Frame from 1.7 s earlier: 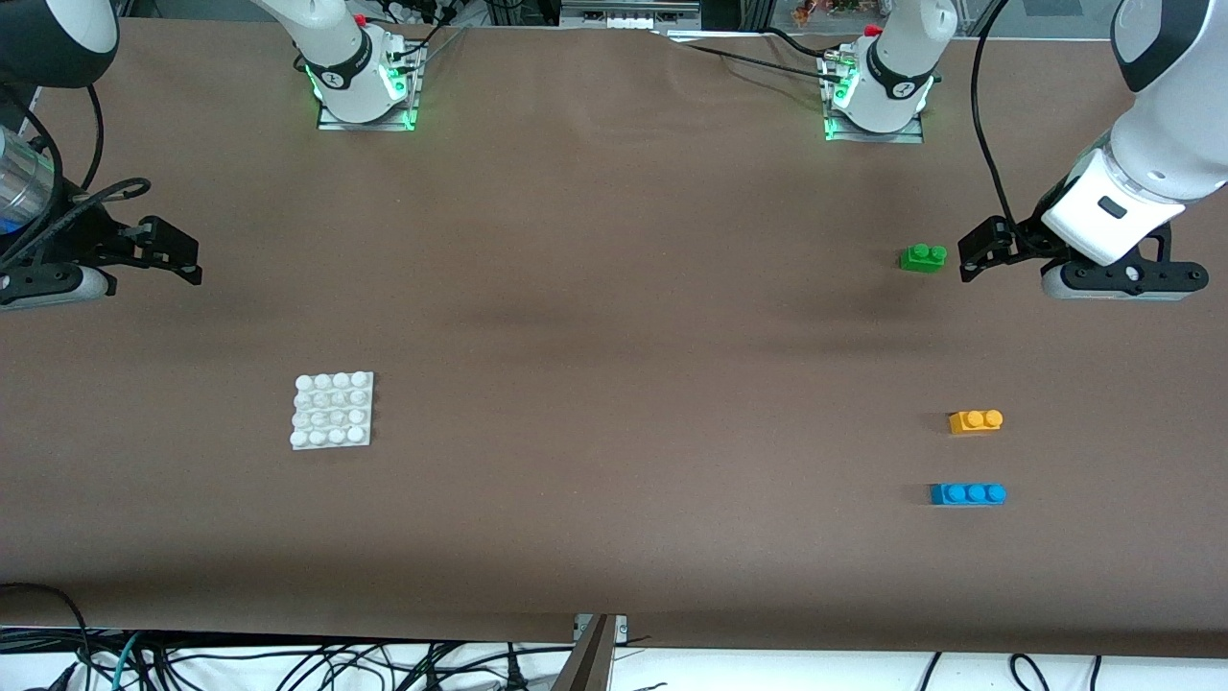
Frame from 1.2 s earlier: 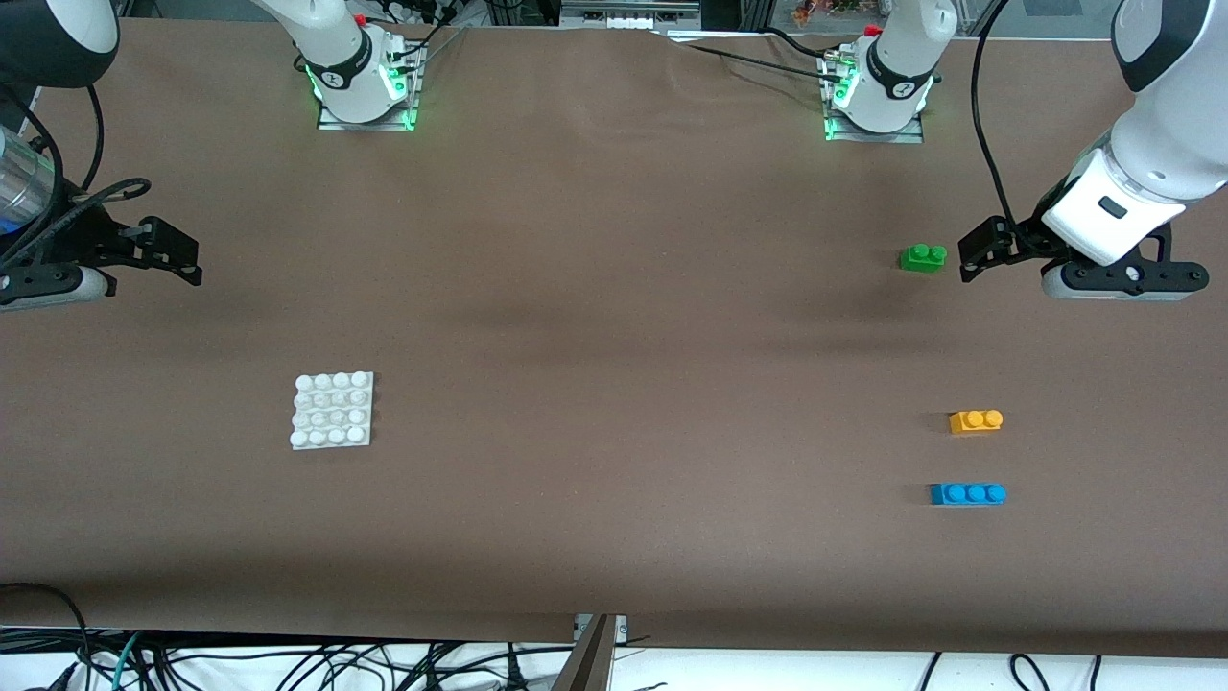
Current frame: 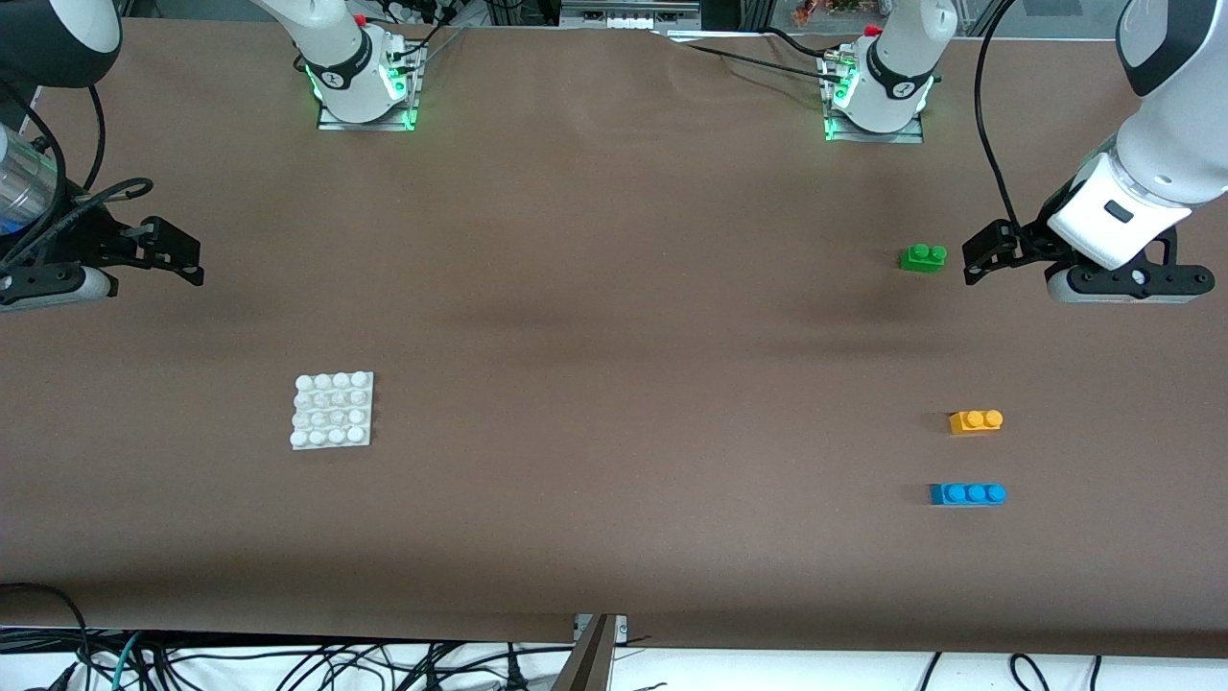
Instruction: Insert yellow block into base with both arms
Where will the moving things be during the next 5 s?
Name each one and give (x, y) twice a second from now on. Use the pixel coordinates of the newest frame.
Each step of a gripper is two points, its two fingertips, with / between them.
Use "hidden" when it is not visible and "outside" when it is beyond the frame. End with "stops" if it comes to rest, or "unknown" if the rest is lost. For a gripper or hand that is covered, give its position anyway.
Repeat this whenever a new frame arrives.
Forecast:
robot's right gripper: (119, 288)/(197, 279) (119, 289)/(197, 279) (118, 289)/(196, 279) (120, 292)/(198, 282) (145, 306)/(219, 297) (197, 343)/(261, 335) (216, 367)/(277, 361) (249, 401)/(304, 399) (267, 410)/(319, 409) stops

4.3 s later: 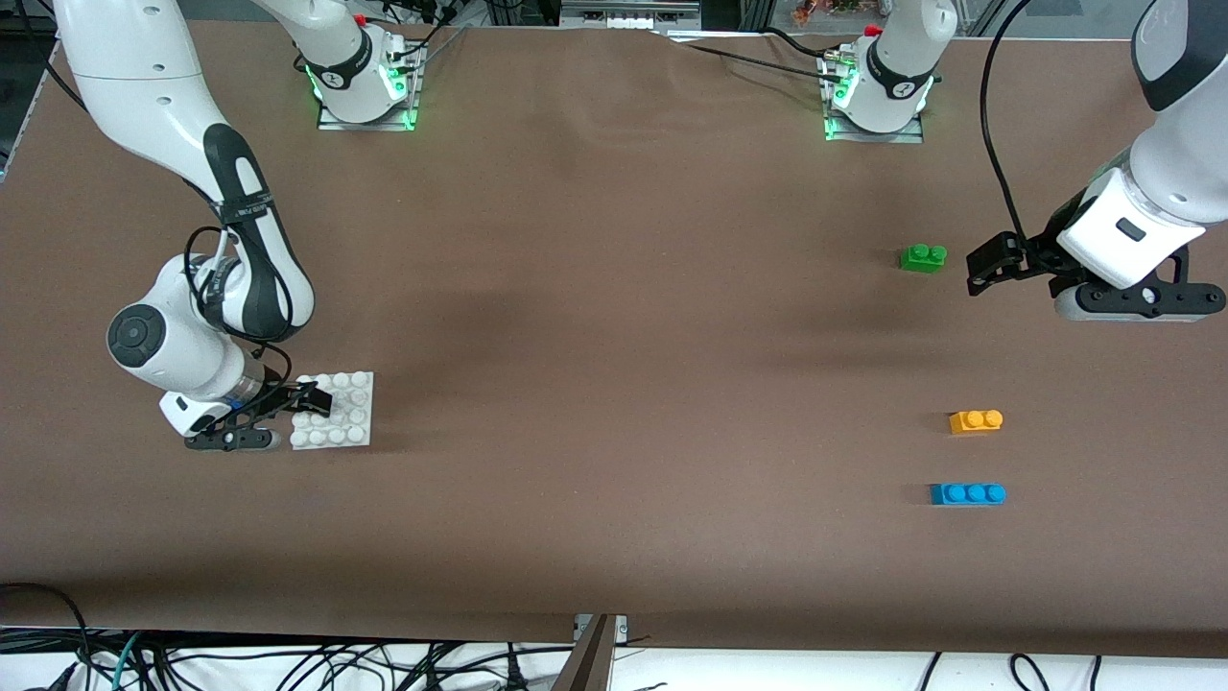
white studded base: (332, 411) (332, 411) (332, 411) (334, 411) (343, 411) (352, 411) (382, 410) (455, 402) (536, 383) (594, 373) (616, 375)
robot's right gripper: (274, 412)/(324, 412) (269, 415)/(318, 414) (275, 415)/(323, 416) (285, 415)/(328, 416) (296, 417)/(329, 417) (306, 417)/(339, 417) (346, 414)/(378, 416) (416, 408)/(448, 410) (504, 381)/(535, 385) (553, 367)/(584, 369) (575, 381)/(605, 381)

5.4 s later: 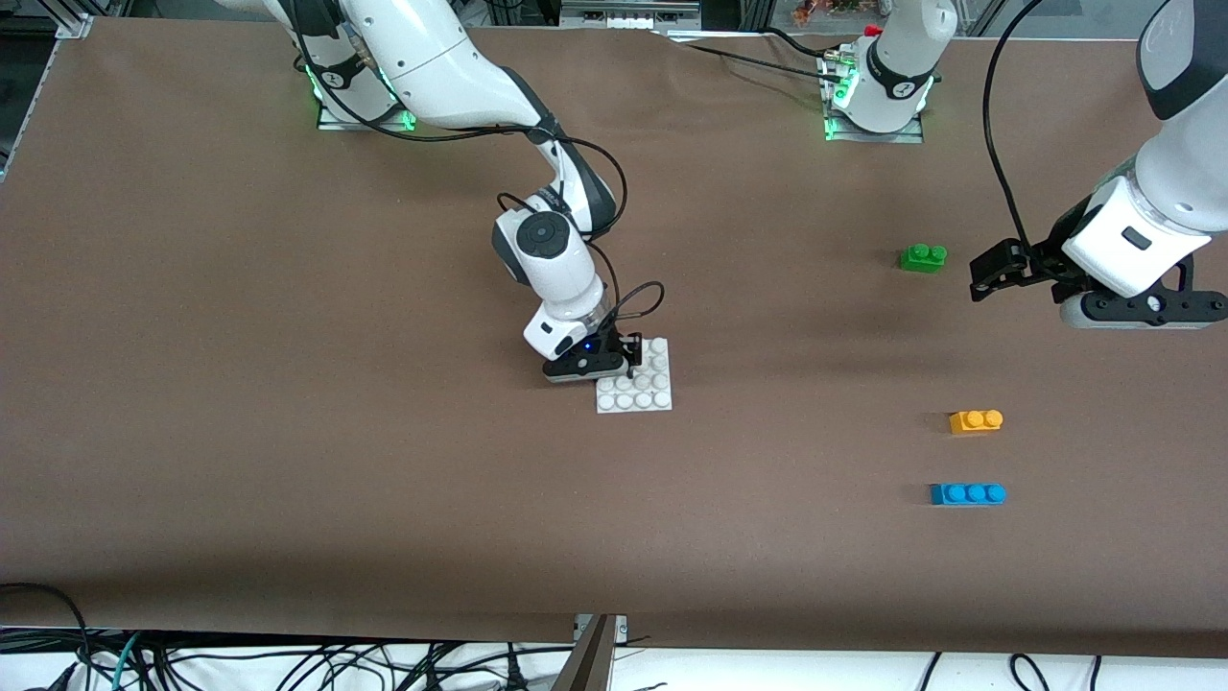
robot's left gripper: (976, 293)/(1050, 294) (976, 293)/(1050, 294) (979, 294)/(1053, 295) (979, 294)/(1053, 295) (972, 301)/(1045, 301) (987, 367)/(1054, 369) (986, 415)/(1046, 421) (963, 420)/(1017, 425) (956, 414)/(1010, 421) (949, 417)/(1001, 424) (951, 419)/(988, 423)
robot's right gripper: (598, 377)/(629, 374) (614, 368)/(645, 368) (612, 365)/(654, 366) (574, 375)/(626, 381) (396, 369)/(459, 378) (200, 312)/(270, 316) (114, 231)/(186, 235) (114, 200)/(189, 202) (111, 217)/(188, 222) (109, 226)/(187, 233) (143, 225)/(223, 229)

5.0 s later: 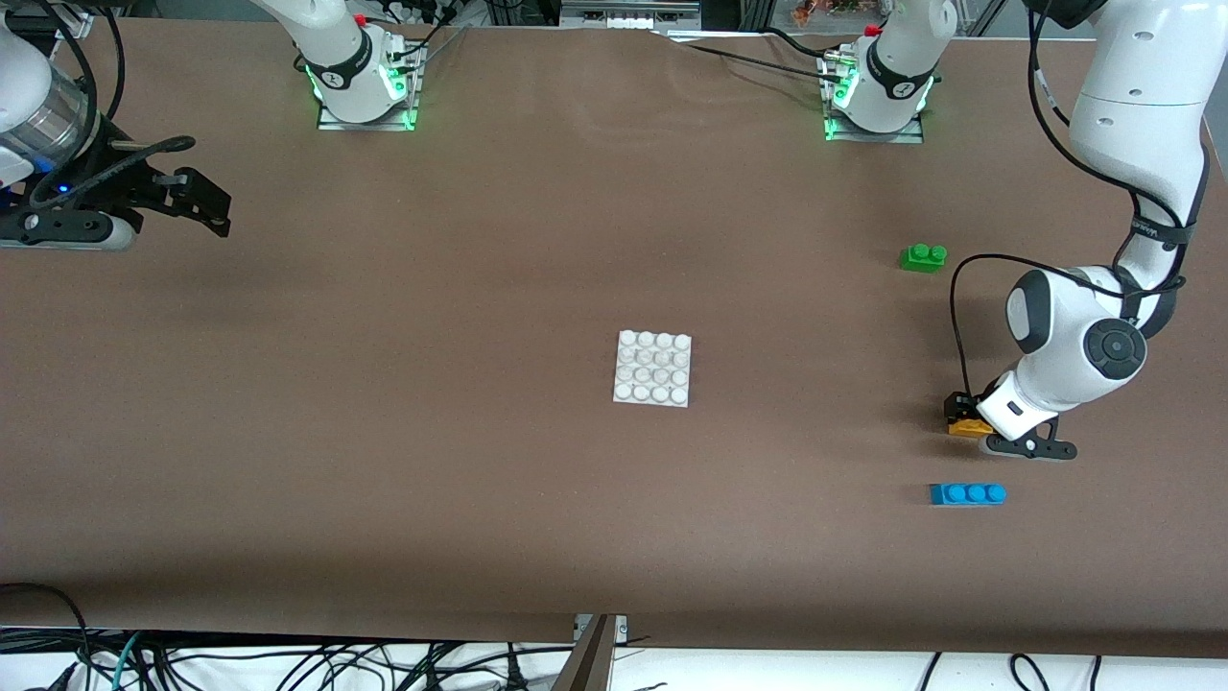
yellow block: (973, 422) (922, 406) (807, 374) hidden hidden hidden hidden hidden hidden (654, 351) (654, 351)
robot's left gripper: (951, 419)/(988, 423) (916, 405)/(955, 409) (793, 370)/(833, 377) (673, 343)/(711, 350) (639, 340)/(675, 346) (639, 342)/(675, 346) (635, 345)/(670, 348) (633, 346)/(669, 347) (634, 346)/(669, 348) (626, 347)/(676, 348) (643, 341)/(697, 340)

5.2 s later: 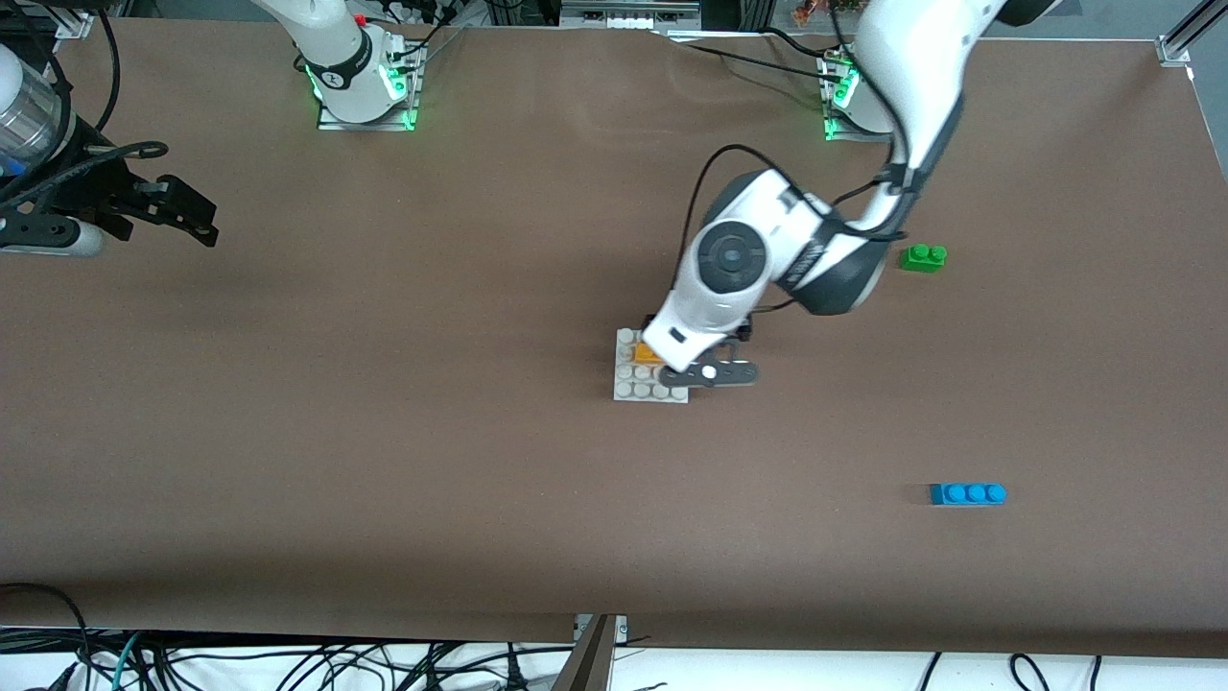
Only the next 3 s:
robot's left gripper: (662, 341)/(718, 339) (786, 371)/(849, 370) (907, 349)/(975, 352) (1012, 312)/(1090, 314) (1023, 280)/(1099, 281) (1027, 269)/(1103, 268) (1025, 268)/(1100, 268)

